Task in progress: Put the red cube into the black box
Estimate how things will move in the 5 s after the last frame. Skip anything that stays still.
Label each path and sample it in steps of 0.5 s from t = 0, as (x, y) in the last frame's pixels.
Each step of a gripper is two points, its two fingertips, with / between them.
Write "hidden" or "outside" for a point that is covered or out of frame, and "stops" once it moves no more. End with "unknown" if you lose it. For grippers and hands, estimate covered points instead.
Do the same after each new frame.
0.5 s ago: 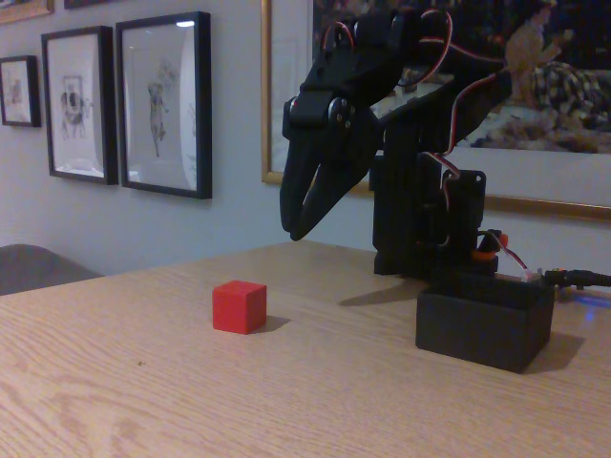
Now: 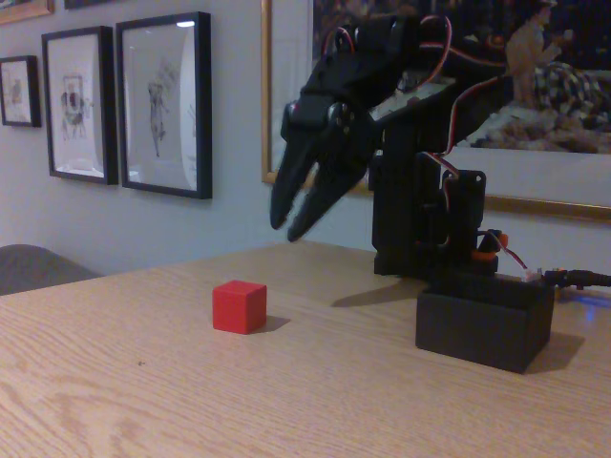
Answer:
red cube: (240, 306) (240, 306) (240, 306) (255, 298) (334, 258) (413, 219) (464, 221) (474, 287) (477, 318) stops
black robot gripper: (275, 227)/(292, 239) (255, 258)/(281, 262) (235, 290)/(270, 284) (237, 308)/(275, 295) (327, 271)/(348, 262) (417, 234)/(420, 230) (480, 227)/(469, 224) (501, 265)/(483, 260) (425, 239)/(418, 237) (312, 212)/(321, 216) (272, 237)/(282, 245)

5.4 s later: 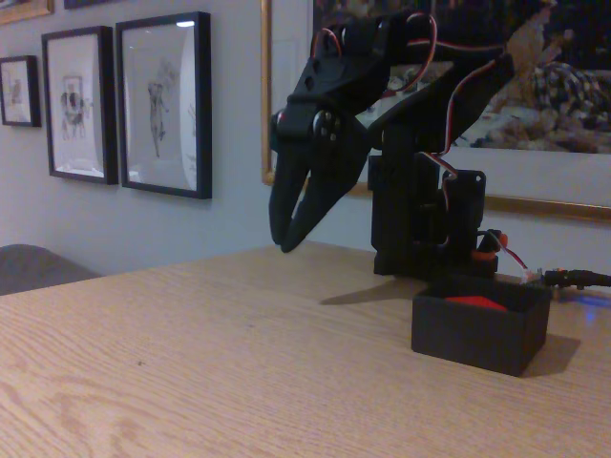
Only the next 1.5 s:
black robot gripper: (278, 243)/(285, 251) (286, 245)/(291, 252) (292, 252)/(295, 256) (293, 253)/(296, 257)

